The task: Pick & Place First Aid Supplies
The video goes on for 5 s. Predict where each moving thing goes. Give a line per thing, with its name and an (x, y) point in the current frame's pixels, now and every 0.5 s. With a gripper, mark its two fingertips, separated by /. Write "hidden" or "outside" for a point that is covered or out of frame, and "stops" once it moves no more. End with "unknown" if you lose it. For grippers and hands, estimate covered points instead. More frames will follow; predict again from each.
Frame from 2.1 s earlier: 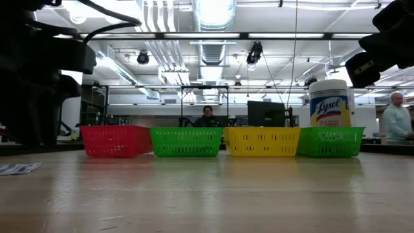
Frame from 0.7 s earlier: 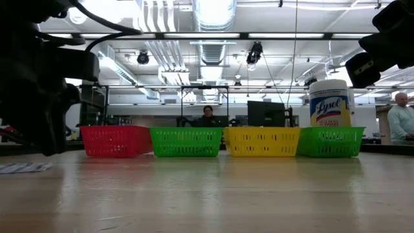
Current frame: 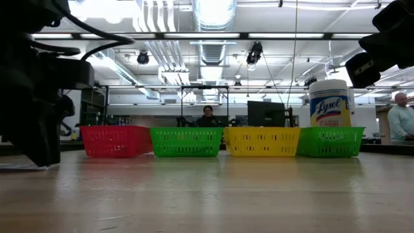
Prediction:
white and blue flat packet: (21, 167) (23, 166) (29, 166) (34, 165) (37, 164) (37, 165) (36, 165) (36, 165) (36, 165) (36, 165) (47, 160)
robot's left gripper: (60, 157)/(52, 158) (52, 170)/(49, 171) (52, 169)/(52, 169) (72, 154)/(72, 154) (75, 150)/(75, 150) (71, 148)/(70, 148) (69, 149)/(67, 148) (76, 149)/(78, 146) (77, 143)/(79, 139) (68, 157)/(68, 157) (64, 183)/(63, 186)

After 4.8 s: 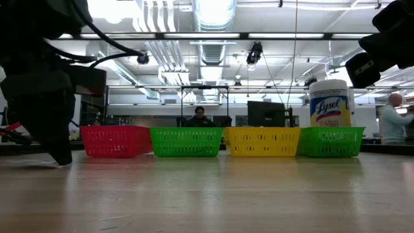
white and blue flat packet: (37, 164) (65, 147) (106, 92) (143, 65) (174, 80) (204, 95) (194, 125) (190, 137) (188, 145) stops
robot's left gripper: (61, 176)/(60, 179) (69, 182)/(69, 183) (106, 127)/(106, 127) (162, 40)/(162, 40) (195, 56)/(195, 56) (210, 91)/(210, 91) (199, 118)/(199, 118) (197, 123)/(197, 123) (194, 125)/(196, 127) (197, 118)/(201, 121) (185, 125)/(188, 129)

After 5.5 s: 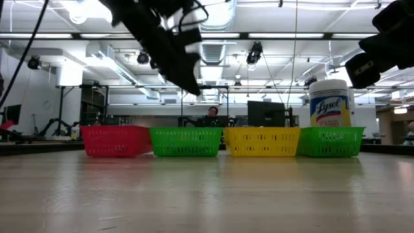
robot's left gripper: (193, 89)/(197, 91) (173, 44)/(174, 39) (142, 50)/(140, 43) (131, 62)/(129, 56) (125, 64)/(122, 59) (109, 63)/(105, 58) (105, 63)/(100, 58) (105, 63)/(100, 58) (105, 64)/(100, 60) stops
robot's right gripper: (362, 44)/(362, 45) (362, 46)/(362, 46) (362, 44)/(362, 44) (361, 38)/(361, 38) (361, 38)/(361, 38) (370, 63)/(370, 63) (358, 52)/(358, 52) outside (397, 17)/(397, 17) outside outside

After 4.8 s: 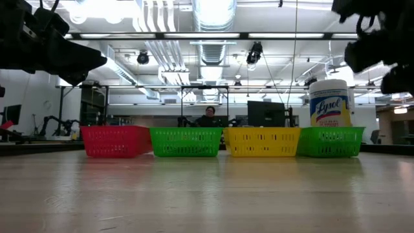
small wrapped bandage: hidden hidden hidden hidden hidden hidden hidden (252, 79) (252, 105) (260, 134) (264, 145)
robot's right gripper: outside outside outside outside outside outside (322, 93)/(322, 93) (260, 78)/(260, 78) (261, 101)/(261, 101) (260, 127)/(260, 127) (261, 136)/(261, 136)

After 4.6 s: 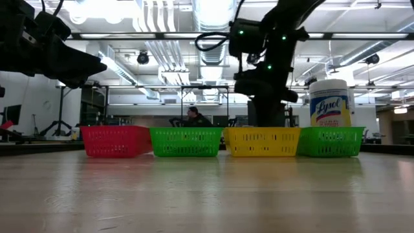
small wrapped bandage: (263, 138) (265, 146) (264, 149) stops
robot's right gripper: (259, 130)/(260, 130) (264, 137)/(264, 137) (263, 135)/(266, 134) (283, 114)/(287, 113) (288, 117)/(290, 116) (292, 113)/(294, 111) (318, 83)/(320, 82) (393, 88)/(396, 87) outside outside outside

